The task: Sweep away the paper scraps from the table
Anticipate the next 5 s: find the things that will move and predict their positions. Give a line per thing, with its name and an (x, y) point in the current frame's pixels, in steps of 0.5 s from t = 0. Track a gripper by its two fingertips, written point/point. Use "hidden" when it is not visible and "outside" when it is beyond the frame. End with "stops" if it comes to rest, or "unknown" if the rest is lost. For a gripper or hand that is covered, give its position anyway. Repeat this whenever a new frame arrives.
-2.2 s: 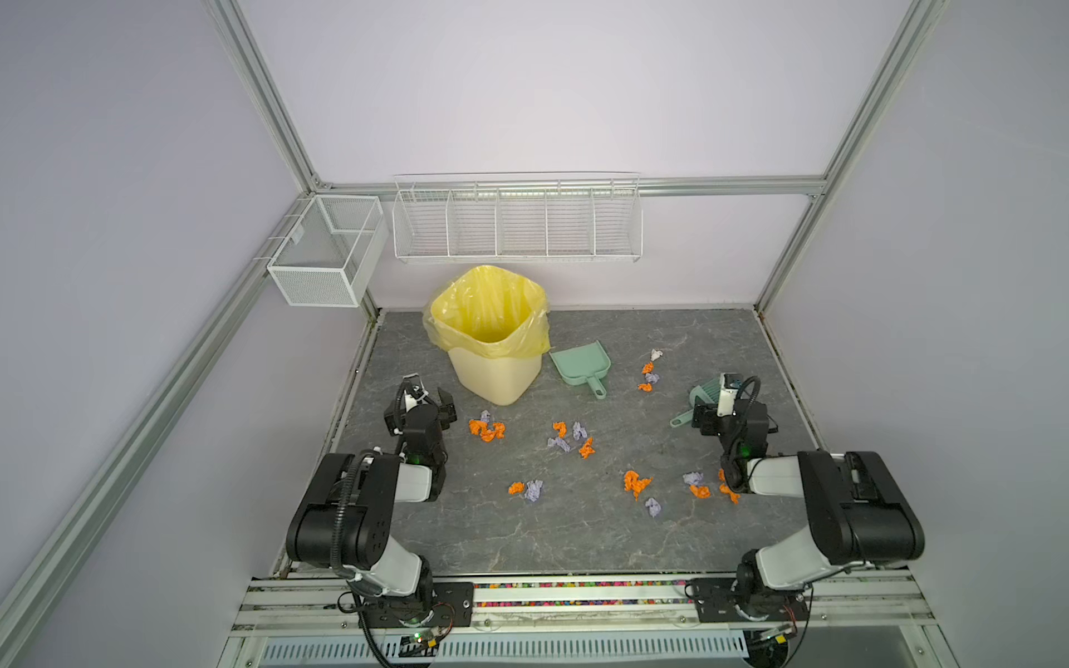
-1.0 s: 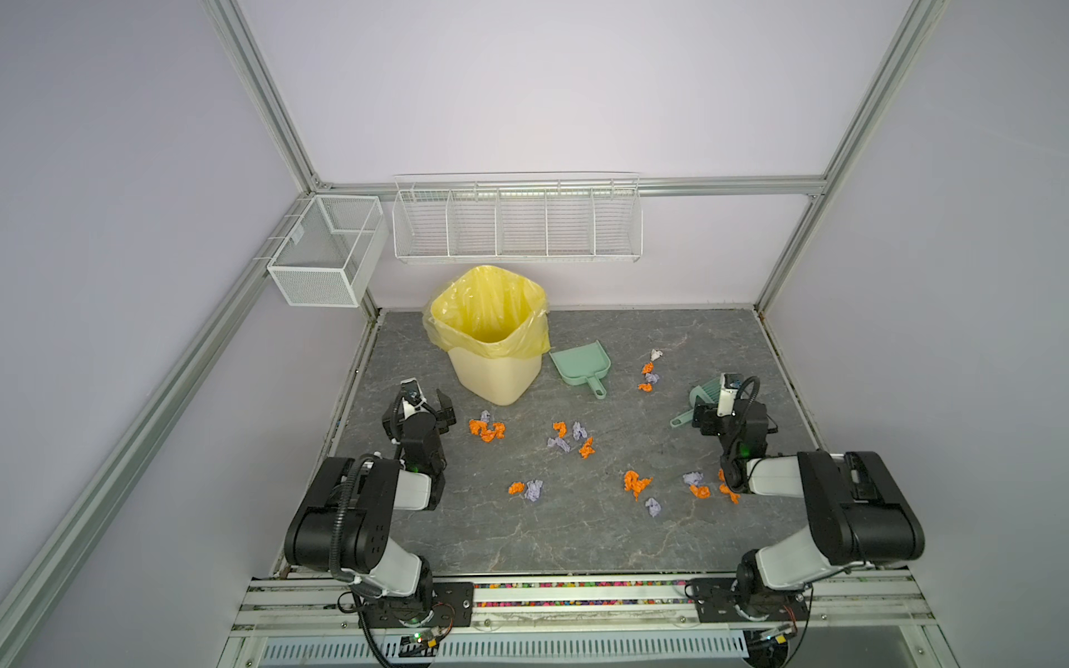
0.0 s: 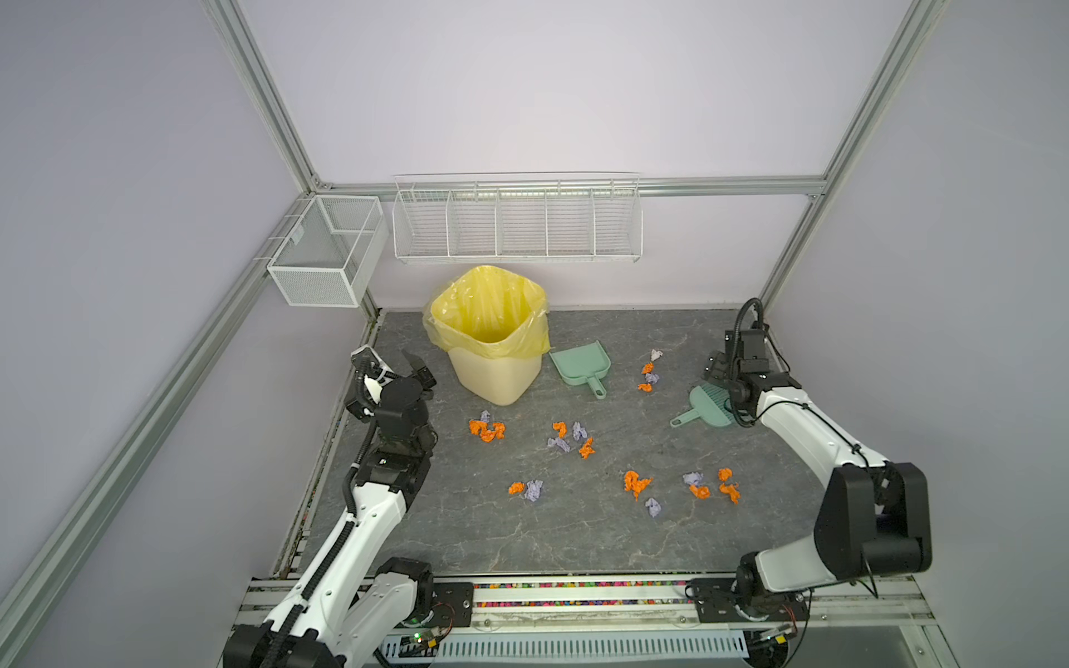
green hand brush: (707, 404) (707, 409) (707, 409) (709, 410) (713, 411) (715, 411) (714, 410) (713, 409) (705, 402) (694, 394) (690, 376)
left gripper: (352, 381)/(406, 352) (467, 369)/(503, 357) (558, 362)/(579, 360) (571, 363)/(591, 359) (577, 363)/(596, 360) (580, 363)/(598, 360) (580, 365)/(598, 362) (580, 367)/(598, 364) (580, 366)/(597, 363) (581, 366)/(599, 364) (592, 357)/(609, 360)
right gripper: (705, 369)/(725, 356) (684, 390)/(707, 399) (671, 402)/(698, 426) (669, 400)/(696, 427) (668, 398)/(695, 426) (669, 400)/(694, 426) (670, 401)/(692, 423) (669, 399)/(689, 420) (667, 399)/(684, 418) (669, 400)/(686, 416) (670, 392)/(684, 406)

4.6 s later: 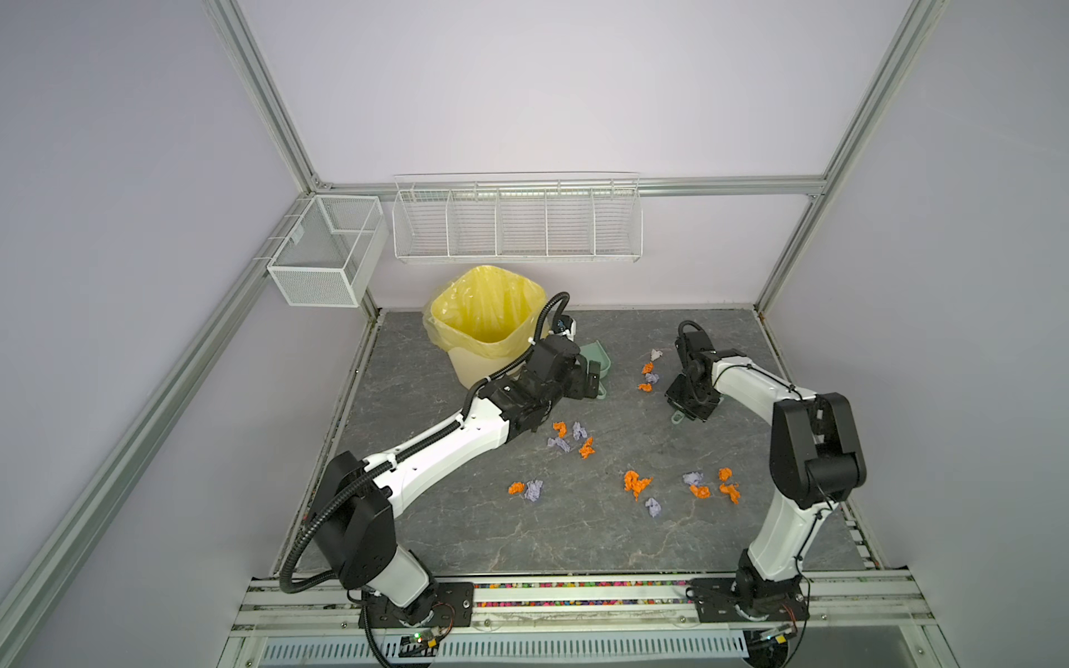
green hand brush: (692, 392) (689, 372) (687, 352) (682, 335) (667, 333) (654, 335) (647, 331) (635, 319) (623, 308) (614, 294) (610, 286)
left gripper: (581, 366)/(600, 364) (594, 354)/(611, 359) (607, 343)/(622, 353) (620, 333)/(633, 348) (629, 329)/(642, 343) (633, 326)/(644, 338) (629, 324)/(638, 333) (617, 314)/(627, 323) (606, 305)/(615, 312) (598, 294)/(606, 300) (595, 290)/(603, 295)
right gripper: (670, 401)/(687, 416) (670, 390)/(683, 403) (671, 379)/(679, 391) (669, 371)/(674, 381) (654, 372)/(659, 382) (642, 374)/(647, 384) (639, 370)/(645, 382) (636, 359)/(644, 376) (633, 349)/(643, 369) (631, 336)/(638, 358) (631, 325)/(629, 343)

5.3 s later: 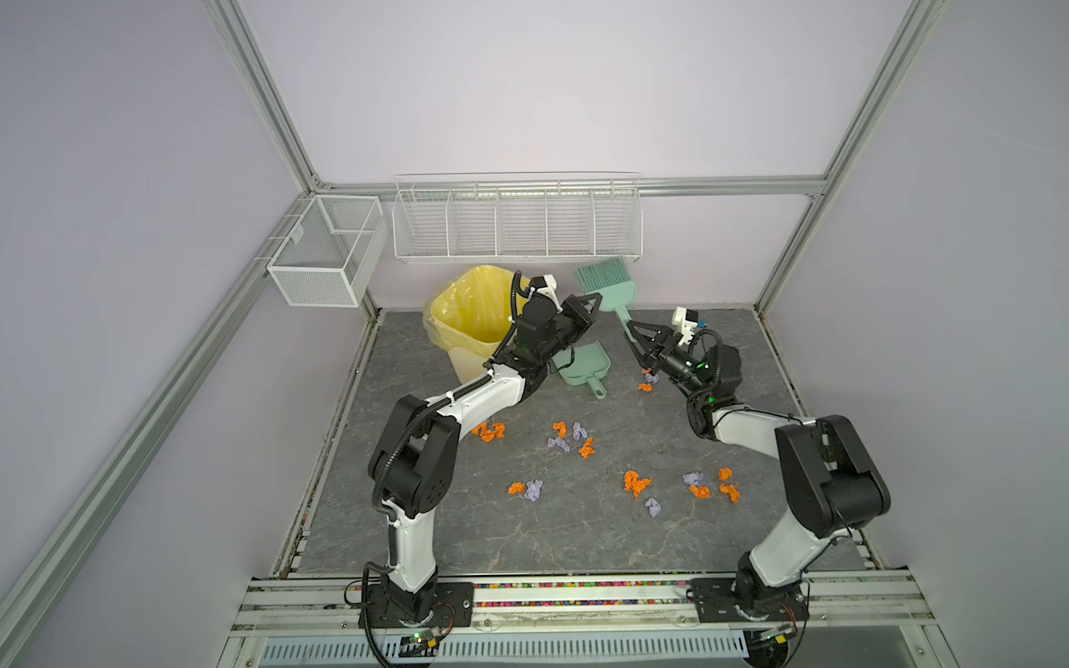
green hand brush: (610, 289) (610, 286) (610, 286) (609, 290) (611, 295) (615, 301) (645, 314) (683, 344) (687, 346) stops
left gripper: (595, 294)/(603, 299) (595, 293)/(603, 298) (594, 295)/(603, 300) (592, 300)/(601, 305) (588, 301)/(600, 306) (585, 301)/(601, 306) (591, 338)/(607, 345) (591, 372)/(605, 384) (592, 378)/(605, 386) (592, 384)/(606, 388) (593, 389)/(606, 389)
right gripper: (630, 321)/(626, 336) (632, 321)/(625, 329) (632, 322)/(626, 329) (630, 321)/(623, 327) (635, 323)/(628, 330) (641, 326)/(635, 334) (669, 337)/(664, 344) (701, 364)/(697, 371) (704, 366)/(700, 374) stops

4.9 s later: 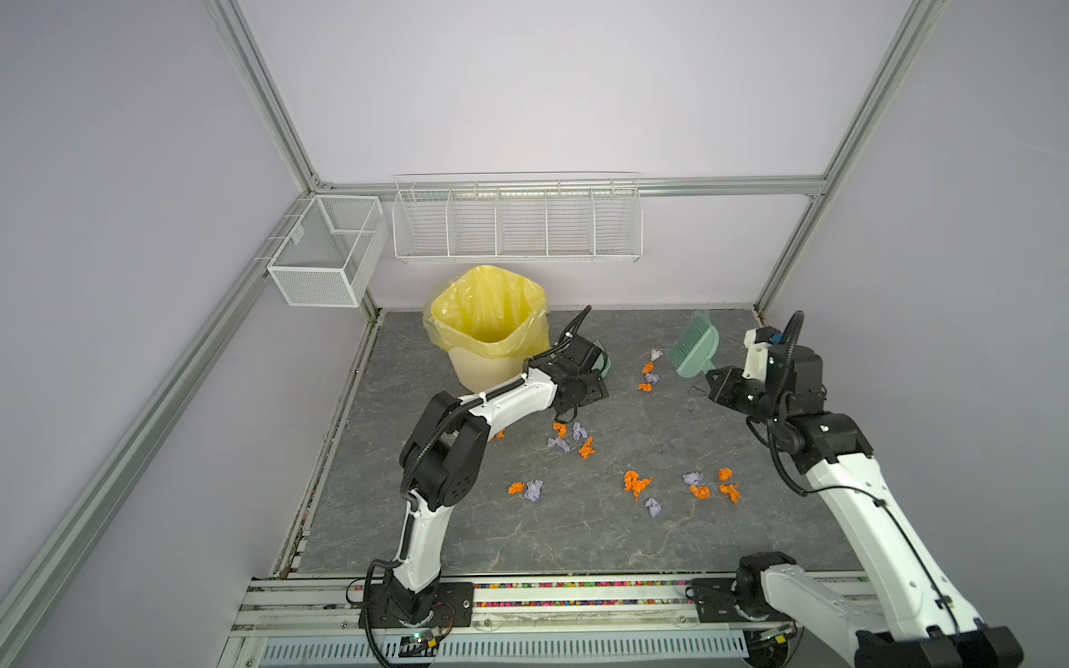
green dustpan: (583, 366) (583, 366) (583, 366) (583, 366) (583, 366) (589, 361) (596, 354) (601, 349) (614, 359) (621, 378) (624, 394)
left gripper: (593, 389)/(606, 389) (593, 391)/(605, 389) (593, 392)/(605, 389) (594, 392)/(604, 388) (595, 391)/(603, 388) (596, 388)/(605, 386) (598, 385)/(606, 384) (599, 382)/(607, 382) (599, 389)/(607, 392) (598, 405)/(606, 410) (598, 419)/(606, 424)
right gripper: (710, 371)/(705, 379) (709, 371)/(704, 379) (708, 371)/(703, 379) (708, 371)/(703, 379) (708, 371)/(703, 379) (709, 373)/(704, 381) (709, 375)/(704, 383) (710, 374)/(705, 382) (713, 371)/(708, 380) (707, 349)/(705, 358) (693, 330)/(697, 338)

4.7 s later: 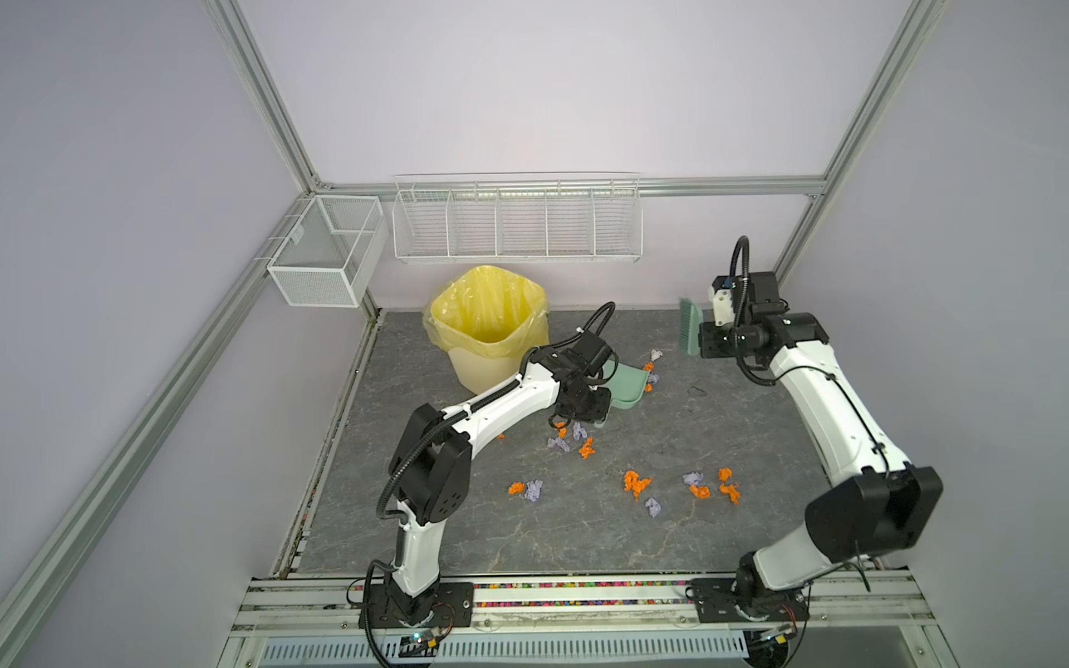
green hand brush: (692, 329) (685, 333) (681, 335) (676, 338) (669, 343) (661, 352) (659, 364) (656, 378) (648, 390) (646, 388) (661, 374)
green dustpan: (621, 387) (626, 398) (631, 409) (634, 413) (636, 410) (635, 408) (635, 407) (634, 406) (630, 406) stops
orange paper scrap: (648, 367) (648, 367) (648, 367) (648, 367) (648, 367) (648, 368) (647, 377) (644, 392) (638, 404) hidden (626, 410)
purple paper scrap: (651, 377) (651, 377) (651, 377) (651, 377) (651, 377) (651, 377) (653, 383) (652, 395) (646, 407) hidden hidden
orange paper scrap: (646, 387) (646, 387) (646, 387) (646, 387) (646, 387) (646, 387) (648, 392) (647, 402) (641, 414) hidden (622, 413)
right gripper: (701, 334)/(701, 344) (688, 327)/(693, 335) (677, 322)/(686, 329) (670, 326)/(679, 332) (663, 333)/(673, 338) (655, 342)/(665, 347) (655, 353)/(665, 358) (658, 366)/(668, 372) (656, 378)/(664, 385) (653, 378)/(662, 386) (671, 369)/(678, 378)

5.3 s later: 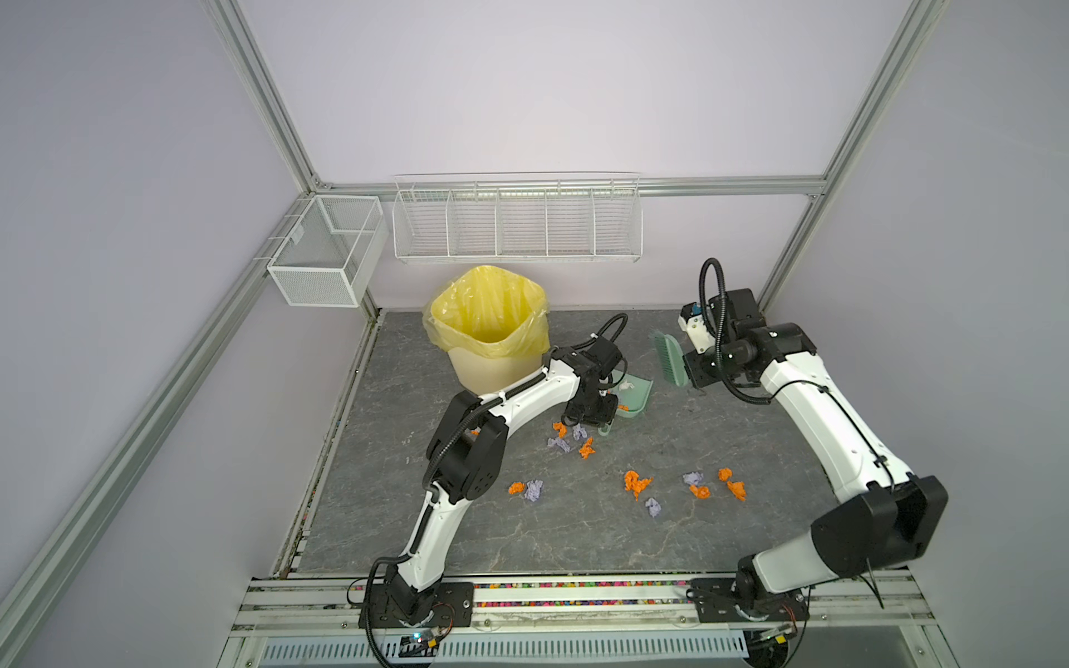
green dustpan: (628, 397) (623, 377) (626, 337) (611, 318) (573, 279) (527, 272) (488, 271) (465, 272) (466, 275) (468, 279) (476, 242)
white paper scrap: hidden hidden (628, 342) (619, 330) (585, 292) (546, 282) hidden hidden hidden hidden hidden
orange paper scrap: (623, 406) (620, 391) (623, 352) (610, 335) (577, 299) (529, 290) (484, 289) (458, 289) hidden hidden hidden
purple paper scrap: hidden hidden (618, 347) (602, 333) (564, 295) (529, 287) hidden hidden hidden hidden hidden
orange paper scrap: (620, 409) (616, 392) (620, 354) (607, 336) (572, 300) (534, 292) hidden hidden hidden hidden hidden
left gripper: (601, 419)/(610, 424) (598, 402)/(606, 407) (600, 367)/(608, 372) (584, 351)/(592, 356) (550, 314)/(558, 319) (512, 307)/(522, 310) (489, 304)/(498, 304) (472, 304)/(481, 303) (462, 309)/(471, 310) (452, 314)/(462, 317) (469, 284)/(479, 284)

